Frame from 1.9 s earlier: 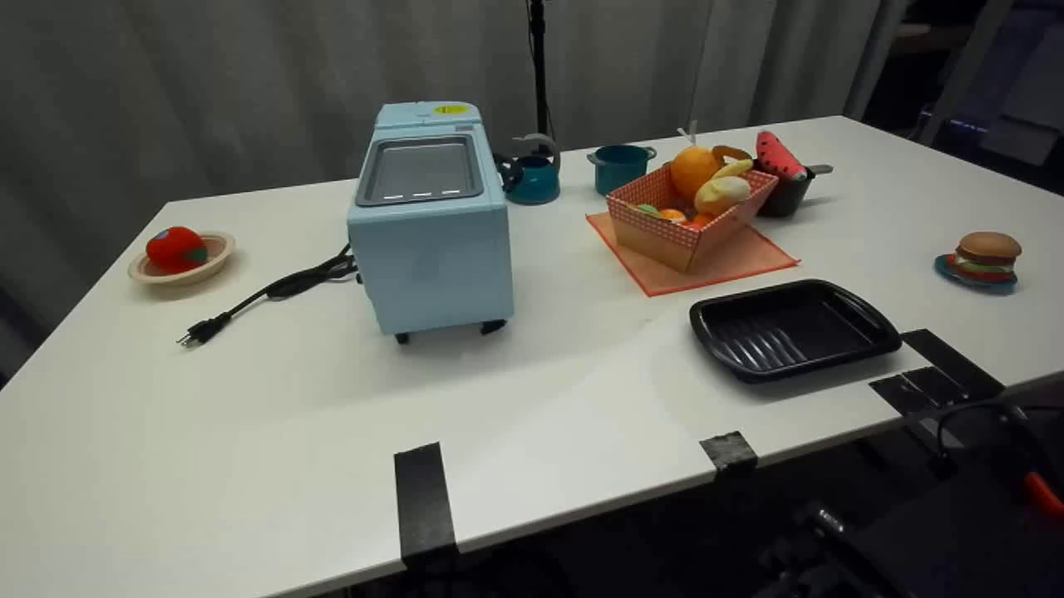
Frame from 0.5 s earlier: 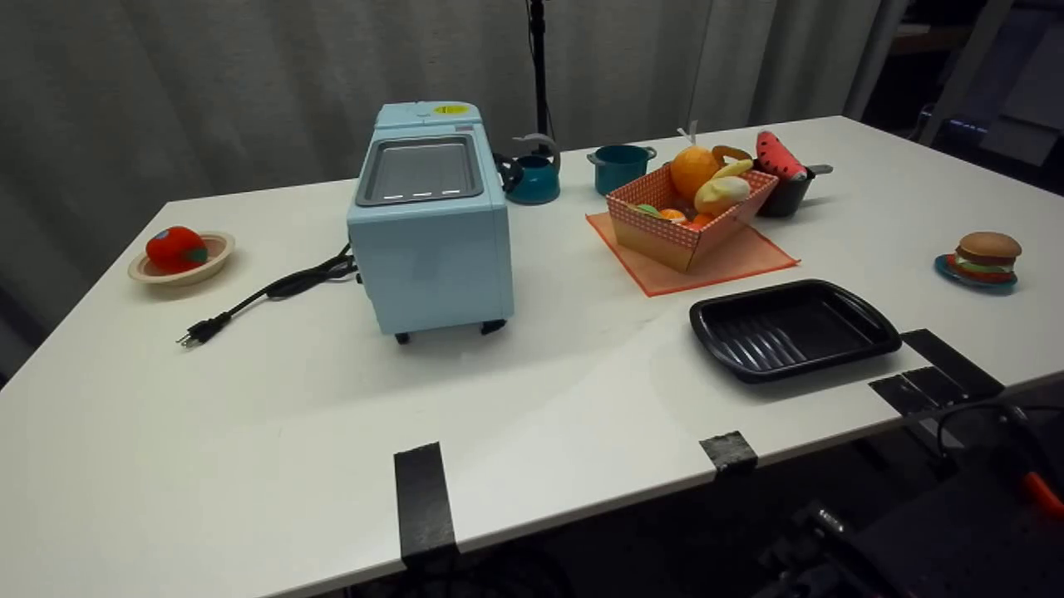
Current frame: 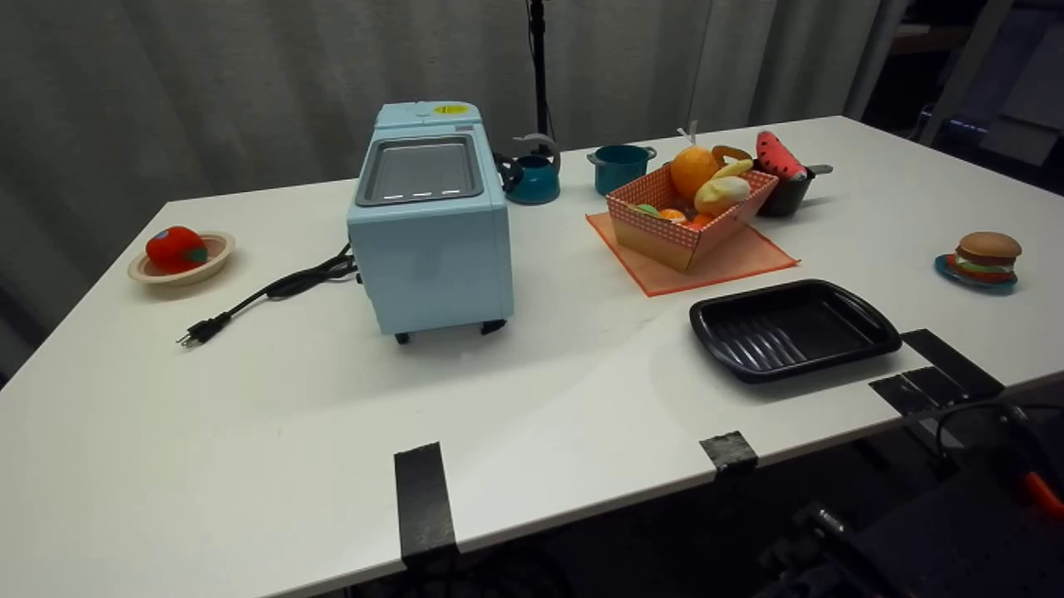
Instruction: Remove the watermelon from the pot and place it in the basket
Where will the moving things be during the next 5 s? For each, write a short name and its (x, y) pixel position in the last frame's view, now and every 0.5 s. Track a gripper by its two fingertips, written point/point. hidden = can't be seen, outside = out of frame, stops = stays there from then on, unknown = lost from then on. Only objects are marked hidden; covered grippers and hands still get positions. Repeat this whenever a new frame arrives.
watermelon slice: (780, 161) (780, 161) (780, 161) (780, 161) (780, 161) (780, 161) (780, 161) (780, 161) (785, 158) (791, 148) (775, 105)
gripper: outside outside outside (852, 37)/(798, 38) (837, 101)/(782, 101) (830, 126)/(776, 123) (817, 144)/(766, 141) (806, 157)/(757, 154) (797, 163)/(761, 161) (790, 157)/(781, 156) (786, 113)/(780, 112)

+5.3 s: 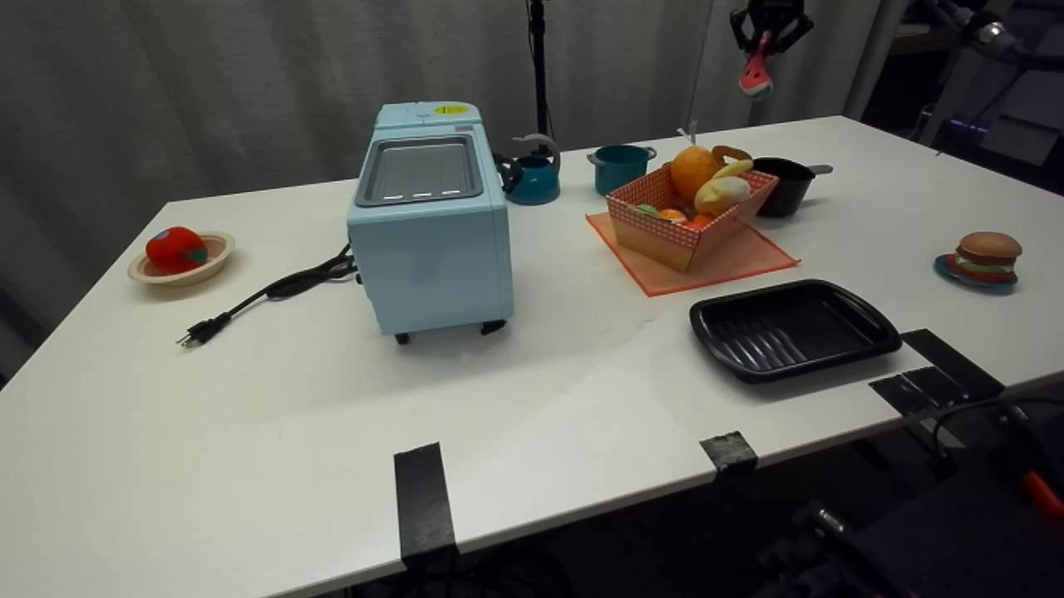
watermelon slice: (756, 70) (715, 52) (692, 60) (686, 67) (683, 70) (682, 69) (685, 70) (695, 78) (711, 94) (667, 159) (564, 199)
peeled toy banana: (723, 189) (723, 189) (723, 189) (723, 189) (723, 189) (723, 189) (723, 189) (723, 189) (723, 190) (719, 193) (702, 201)
gripper: (755, 75)/(749, 75) (710, 47)/(704, 46) (687, 61)/(680, 60) (689, 54)/(682, 54) (682, 60)/(675, 59) (683, 55)/(677, 55) (683, 62)/(677, 62) (693, 78)/(686, 77) (712, 87)/(702, 87) (731, 84)/(690, 82) (703, 117)/(650, 117)

